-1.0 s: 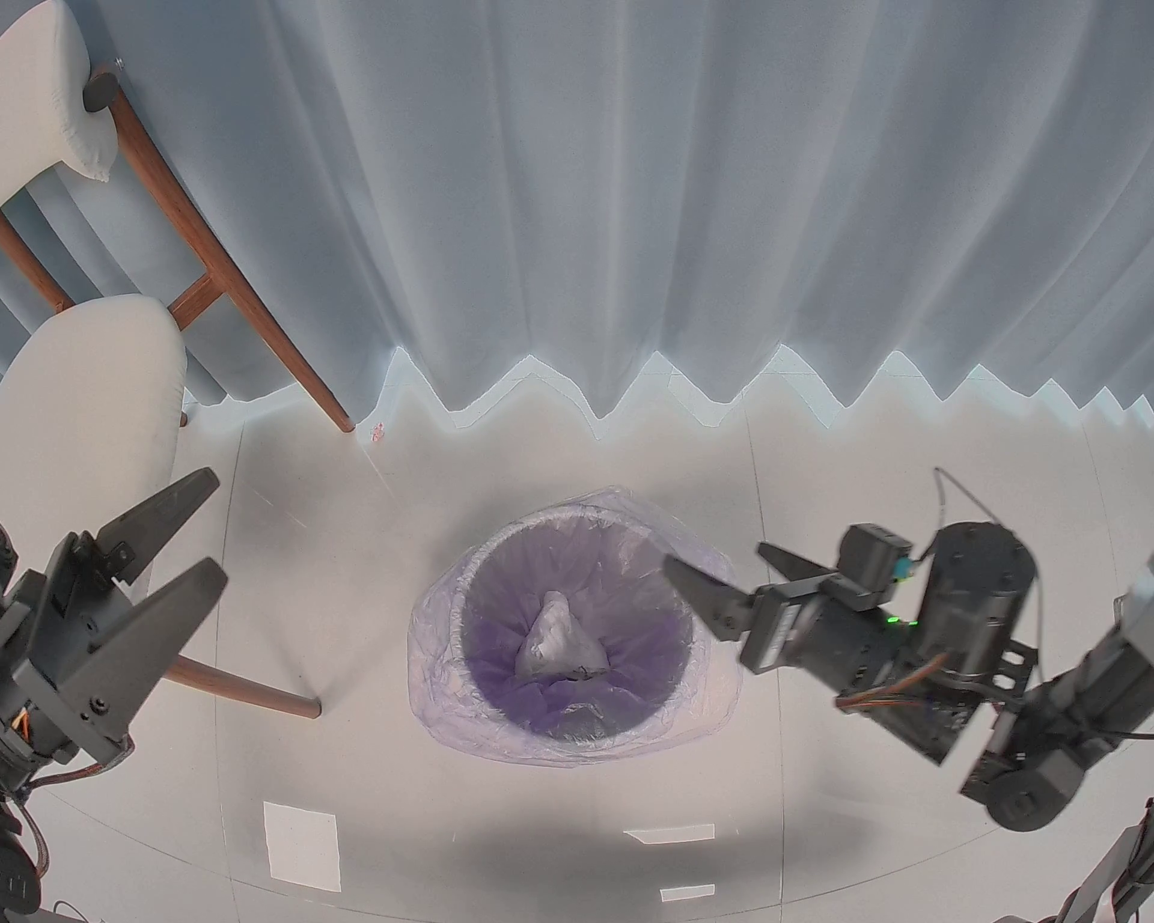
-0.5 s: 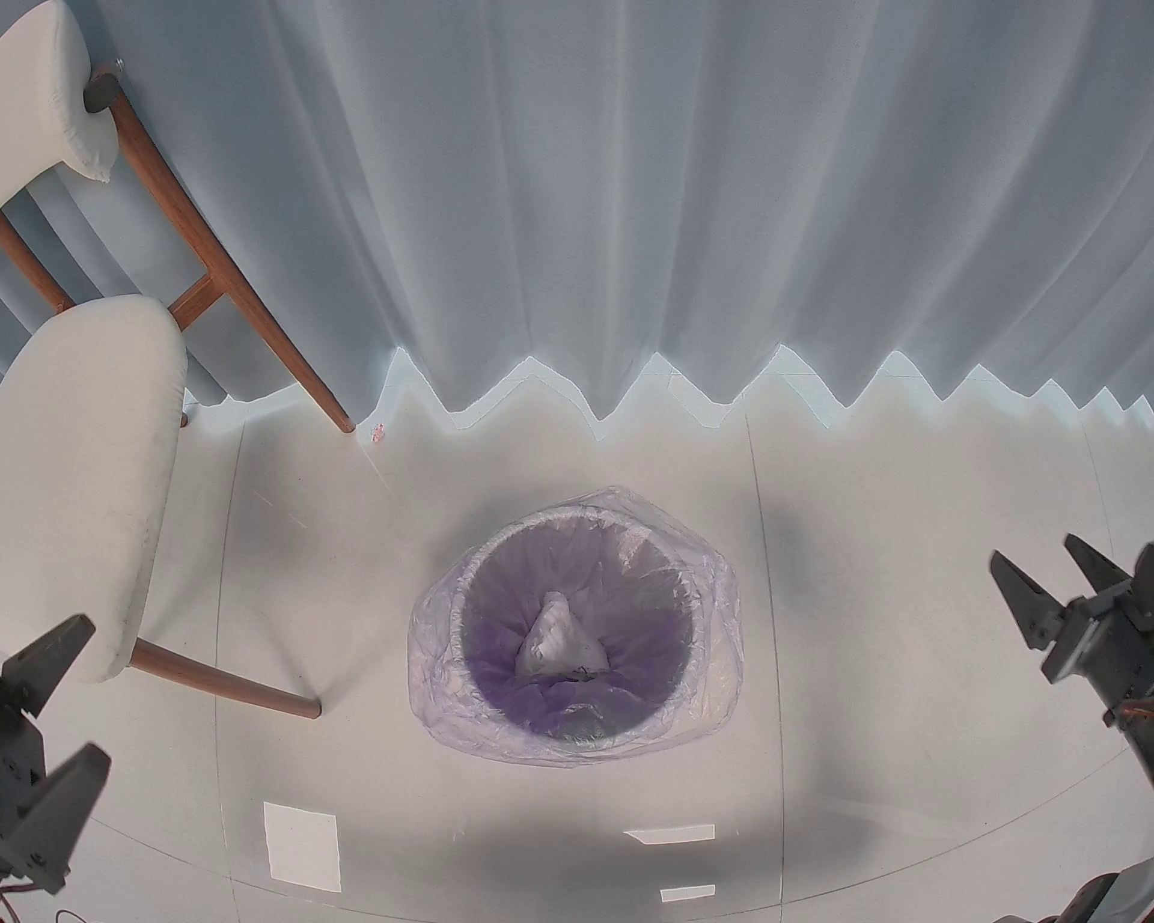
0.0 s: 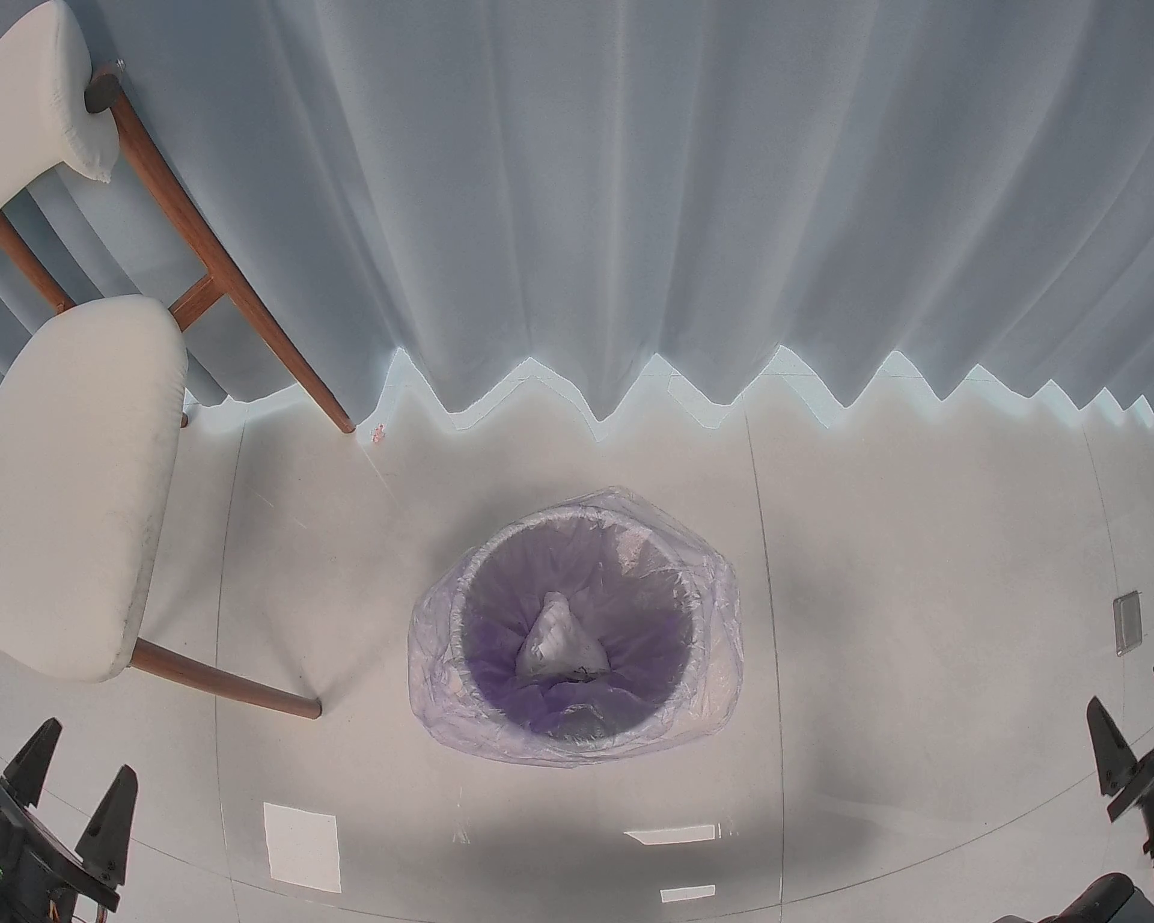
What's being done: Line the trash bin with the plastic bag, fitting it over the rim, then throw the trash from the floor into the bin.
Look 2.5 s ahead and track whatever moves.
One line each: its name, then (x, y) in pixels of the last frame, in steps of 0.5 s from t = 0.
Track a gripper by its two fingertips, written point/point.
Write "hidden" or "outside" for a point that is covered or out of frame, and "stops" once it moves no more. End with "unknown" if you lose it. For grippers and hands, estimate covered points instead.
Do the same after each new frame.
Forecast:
robot's left gripper: (58, 722)/(128, 772) (33, 759)/(114, 788) (38, 765)/(119, 798) (36, 768)/(115, 800) (26, 769)/(103, 794) (57, 776)/(140, 823)
robot's right gripper: (1095, 704)/outside (1089, 761)/(1149, 726) stops

